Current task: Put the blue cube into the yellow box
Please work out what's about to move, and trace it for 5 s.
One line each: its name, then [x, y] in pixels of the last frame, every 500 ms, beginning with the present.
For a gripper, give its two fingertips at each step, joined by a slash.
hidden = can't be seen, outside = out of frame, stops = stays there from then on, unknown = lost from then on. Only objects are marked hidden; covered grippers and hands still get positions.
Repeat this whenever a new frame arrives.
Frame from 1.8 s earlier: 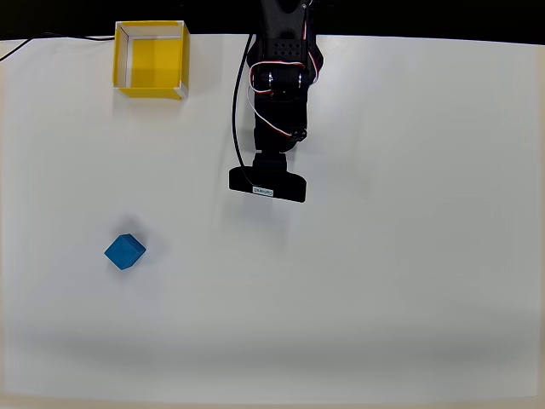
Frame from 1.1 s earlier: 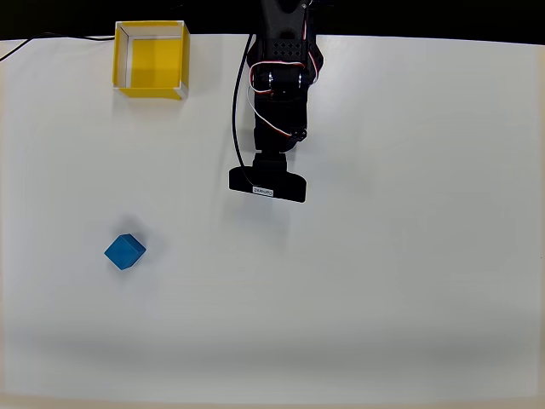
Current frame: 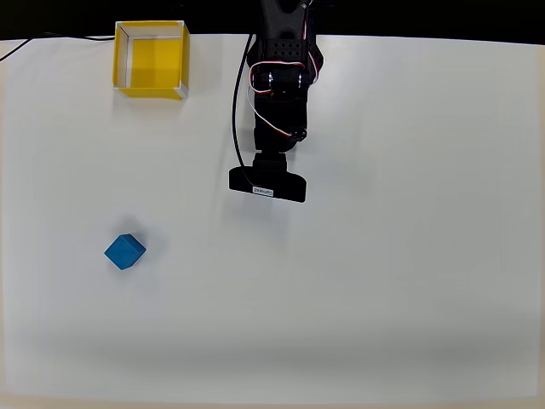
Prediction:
blue cube: [125, 251] [125, 251] [125, 251] [125, 251] [125, 251] [125, 251] [126, 253] [127, 254] [122, 243] [93, 161] [84, 72]
gripper: [275, 151]/[275, 151] [259, 160]/[262, 161] [169, 214]/[184, 225] [102, 229]/[134, 264] [97, 244]/[127, 279] [107, 254]/[137, 286] [113, 258]/[137, 282] [118, 254]/[133, 268] [119, 249]/[135, 264] [79, 158]/[91, 179] [91, 55]/[92, 77]

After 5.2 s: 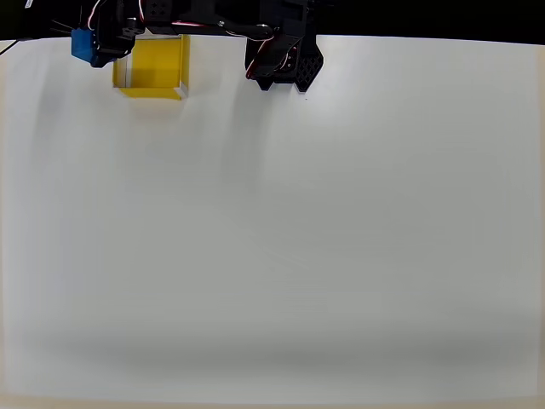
blue cube: [89, 46] [103, 36] [128, 38] [134, 44] [141, 49] [162, 55] stops
gripper: [93, 38]/[92, 61] [115, 28]/[112, 50] [135, 30]/[132, 52] [142, 36]/[139, 57] [146, 39]/[142, 61] [172, 45]/[166, 75] [167, 37]/[159, 69] [153, 29]/[151, 63] [152, 98]/[159, 113] [217, 167]/[217, 167] [264, 181]/[264, 181]

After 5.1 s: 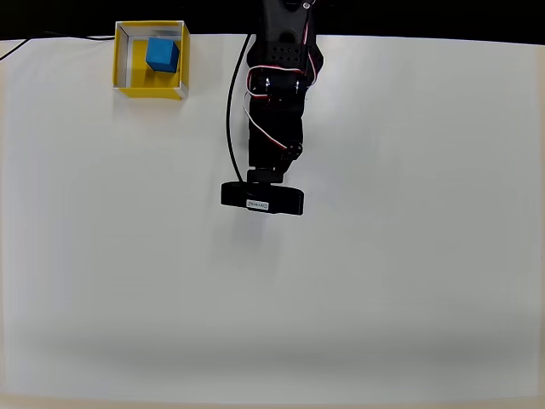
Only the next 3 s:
gripper: [267, 179]/[267, 179] [272, 168]/[272, 168] [274, 151]/[274, 151] stops

